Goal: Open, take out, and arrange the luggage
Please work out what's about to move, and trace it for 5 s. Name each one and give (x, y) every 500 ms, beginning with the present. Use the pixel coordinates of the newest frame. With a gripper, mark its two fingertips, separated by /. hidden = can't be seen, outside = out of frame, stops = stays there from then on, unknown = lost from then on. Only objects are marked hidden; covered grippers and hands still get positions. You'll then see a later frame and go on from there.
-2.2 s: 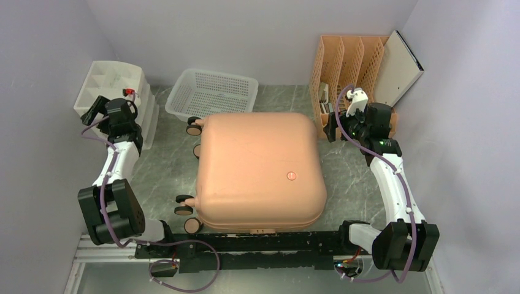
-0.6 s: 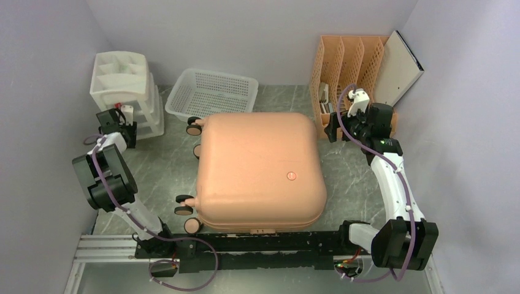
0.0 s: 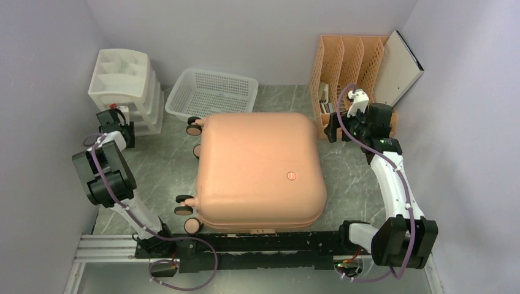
white plastic drawer organizer: (125, 92) (128, 88) (128, 87) (128, 86) (128, 85) (128, 85) (128, 85) (128, 84) (127, 82) stops
robot's left gripper: (115, 144)/(128, 144) (120, 135)/(133, 135) (112, 135)/(126, 135) (120, 142)/(135, 141) (137, 138)/(156, 139) (133, 121)/(156, 122) (133, 121)/(156, 119) (135, 114)/(156, 112) (125, 113)/(146, 109) (114, 111)/(134, 106) (120, 129)/(142, 123)

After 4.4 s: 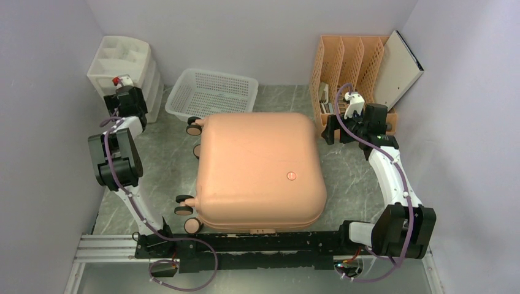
white perforated plastic basket: (212, 95) (212, 95) (212, 95) (212, 95) (212, 95) (211, 95) (210, 95) (210, 95) (210, 95) (217, 90) (209, 84)
robot's left gripper: (115, 112)/(135, 107) (118, 124)/(140, 118) (124, 120)/(147, 116) (163, 69)/(185, 72) (173, 97)/(191, 100) (180, 98)/(190, 98) (165, 65)/(165, 65) (162, 69)/(176, 67) (169, 93)/(186, 93) (179, 91)/(181, 91) (174, 80)/(177, 80)

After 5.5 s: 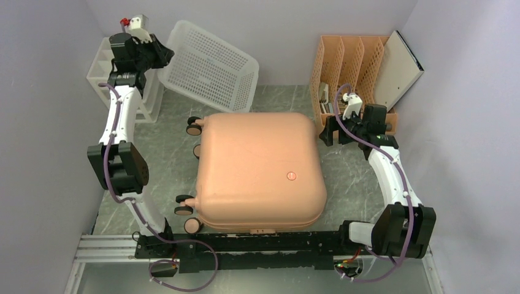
white perforated plastic basket: (209, 67) (212, 55) (216, 53) (219, 56) (227, 61) (256, 61) (313, 52) (345, 70) (363, 85) (369, 85) (373, 87)
robot's left gripper: (171, 52)/(173, 52) (169, 39)/(172, 39) (167, 33)/(170, 34) (168, 36)/(170, 37) (175, 53)/(177, 53) (184, 60)/(199, 63) (184, 70)/(202, 74) (184, 83)/(203, 89) (183, 89)/(202, 97) (184, 98)/(203, 106) (184, 98)/(203, 106)
robot's right gripper: (320, 135)/(339, 130) (306, 108)/(326, 98) (270, 95)/(284, 90) (249, 106)/(262, 103) (256, 98)/(265, 97) (288, 90)/(290, 90) (357, 73)/(359, 74) (393, 89)/(396, 88) (405, 101)/(408, 101) (419, 97)/(422, 97) (414, 93)/(422, 92)

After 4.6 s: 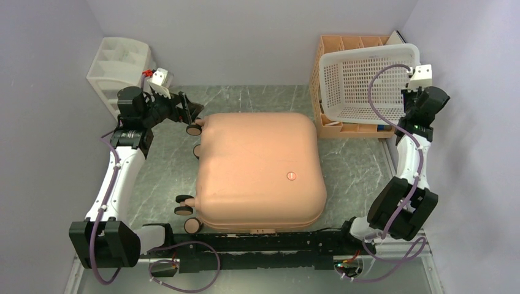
white perforated plastic basket: (370, 84) (375, 88) (361, 107) (360, 147) (362, 165) (363, 165) (363, 165) (364, 165) (368, 165) (379, 164) (379, 164)
robot's left gripper: (184, 98)/(203, 106) (184, 98)/(203, 106) (184, 99)/(203, 107) (184, 99)/(203, 107) (182, 108)/(201, 118) (174, 125)/(194, 139) (172, 130)/(192, 143) stops
robot's right gripper: (417, 95)/(420, 95) (410, 94)/(424, 93) (401, 103)/(421, 104) (399, 109)/(423, 109) (363, 130)/(385, 124) (373, 162)/(395, 159) (389, 161)/(411, 159) (370, 141)/(385, 138) (377, 159)/(392, 157) (389, 156)/(404, 156) (401, 151)/(416, 151)

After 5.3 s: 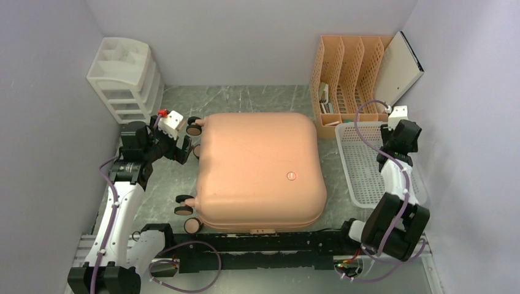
peach hard-shell wheeled suitcase: (258, 172) (258, 172) (258, 172) (258, 172) (258, 172) (256, 172) (246, 170) (239, 169) stops
robot's left gripper: (173, 133)/(193, 146) (173, 133)/(193, 146) (173, 133)/(194, 146) (174, 133)/(193, 147) (168, 136)/(186, 156) (169, 145)/(185, 166) (165, 146)/(181, 166) (162, 145)/(180, 165) (160, 138)/(181, 154) stops
robot's right gripper: (395, 142)/(411, 141) (379, 158)/(392, 156) (390, 160)/(403, 159) (384, 125)/(406, 122) (337, 141)/(355, 127) (321, 169)/(334, 155) (302, 145)/(317, 131) (295, 120)/(313, 105) (313, 185)/(315, 156) (306, 201)/(305, 171) (299, 198)/(301, 170)

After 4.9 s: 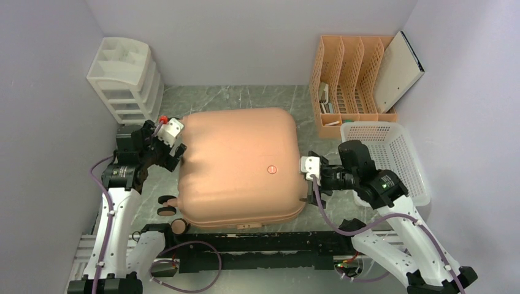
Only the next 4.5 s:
peach hard-shell wheeled suitcase: (239, 169) (229, 153) (226, 144) (230, 141) (243, 136) (246, 135) (246, 135) (236, 125) stops
robot's left gripper: (159, 139)/(180, 154) (154, 148)/(173, 165) (174, 159)/(187, 179) (184, 165)/(194, 186) (226, 164)/(229, 189) (184, 100)/(204, 121) (170, 92)/(190, 106) (164, 106)/(184, 121) (171, 133)/(188, 150) (175, 135)/(192, 152)
robot's right gripper: (299, 198)/(301, 170) (293, 174)/(305, 152) (301, 125)/(322, 109) (292, 151)/(306, 129) (294, 151)/(310, 133) (313, 133)/(336, 122) (315, 130)/(337, 122) (296, 109)/(316, 102) (289, 108)/(308, 100) (291, 117)/(311, 110)

